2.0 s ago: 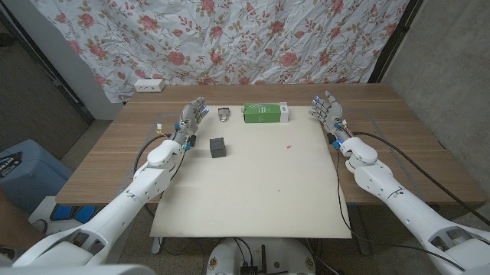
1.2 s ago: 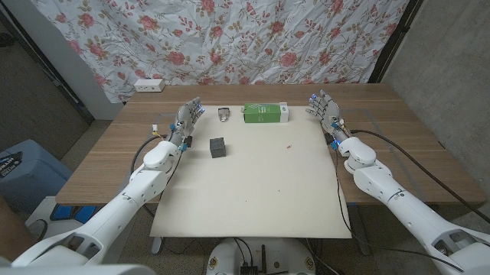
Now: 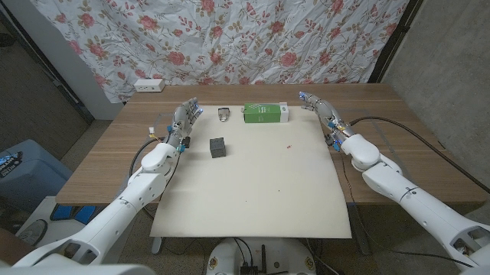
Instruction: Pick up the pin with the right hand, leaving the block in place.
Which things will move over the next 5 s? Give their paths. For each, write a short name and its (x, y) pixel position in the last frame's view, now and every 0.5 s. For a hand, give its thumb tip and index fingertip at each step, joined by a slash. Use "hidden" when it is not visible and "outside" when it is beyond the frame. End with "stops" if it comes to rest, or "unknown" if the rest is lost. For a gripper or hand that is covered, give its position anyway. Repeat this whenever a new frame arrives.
right robot hand: (302, 107)/(300, 97) (296, 110)/(295, 99) (291, 113)/(289, 101) (289, 120)/(286, 105) (289, 126)/(285, 108) (291, 132)/(284, 113) (293, 136)/(284, 119) (294, 141)/(283, 125) (295, 145)/(284, 130) (295, 148)/(283, 135) (294, 150)/(283, 139)

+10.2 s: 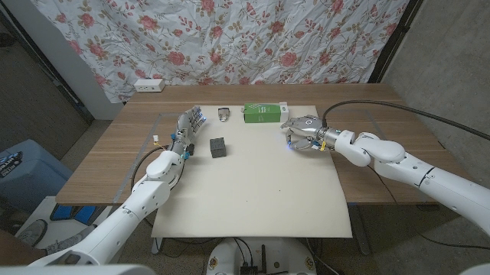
small red pin: (290, 145) (290, 141) (290, 137) (292, 133) (294, 129) (296, 125) (297, 122) stops
left robot hand: (205, 119)/(199, 106) (204, 115)/(199, 103) (204, 109)/(201, 97) (220, 106)/(216, 96) (235, 102)/(231, 94) (249, 103)/(244, 96) (256, 110)/(250, 103) (258, 119)/(252, 111) (260, 127)/(255, 119) (262, 134)/(257, 127) (265, 142)/(261, 133)
right robot hand: (291, 147)/(289, 144) (291, 143)/(290, 140) (291, 138)/(290, 136) (292, 134)/(292, 132) (294, 129)/(294, 127) (295, 125)/(296, 123) (297, 122)/(297, 120) stops

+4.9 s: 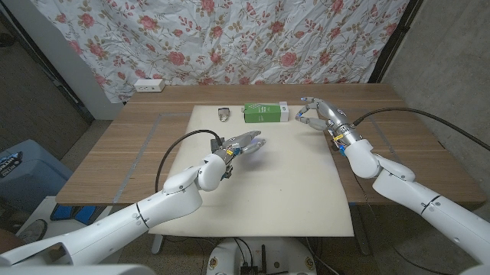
small red pin: (296, 118) (294, 118) (292, 118) (288, 118) (283, 121) (279, 124) (278, 127) (278, 132) (278, 136) (278, 139) (278, 142)
left robot hand: (265, 141)/(260, 132) (267, 146)/(263, 137) (266, 150)/(262, 142) stops
right robot hand: (296, 119)/(296, 117) (294, 118)/(295, 116) (292, 118)/(293, 116) (288, 119)/(289, 116) (283, 121)/(284, 118) (279, 124)/(280, 122) (278, 128)/(279, 126) (278, 133)/(278, 131) (278, 137)/(279, 134) (279, 140)/(278, 137) (279, 143)/(278, 140)

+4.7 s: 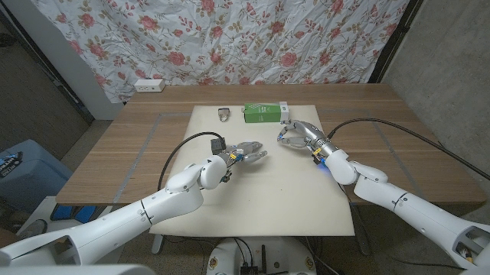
robot's right hand: (279, 139) (280, 142) (280, 144) (281, 145) (283, 146) (285, 148) (286, 149) (287, 149) (285, 148) stops

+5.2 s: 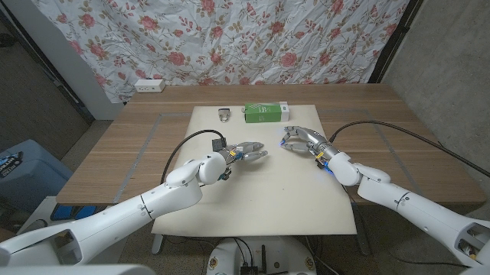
left robot hand: (267, 153)/(264, 145) (267, 152)/(264, 145) (267, 152)/(264, 145) (266, 153)/(264, 146) (265, 154)/(263, 147) (264, 155)/(261, 147) (263, 152)/(260, 144) (263, 147)/(260, 140) (261, 142)/(259, 135) (255, 135)/(253, 128) (248, 128)/(246, 121)
right robot hand: (281, 147)/(281, 143) (280, 147)/(281, 142) (279, 147)/(280, 140) (278, 147)/(279, 138) (278, 146)/(279, 135) (276, 145)/(277, 134) (277, 144)/(279, 132) (278, 141)/(280, 130) (278, 138)/(281, 126) (279, 133)/(281, 121) (280, 127)/(282, 115)

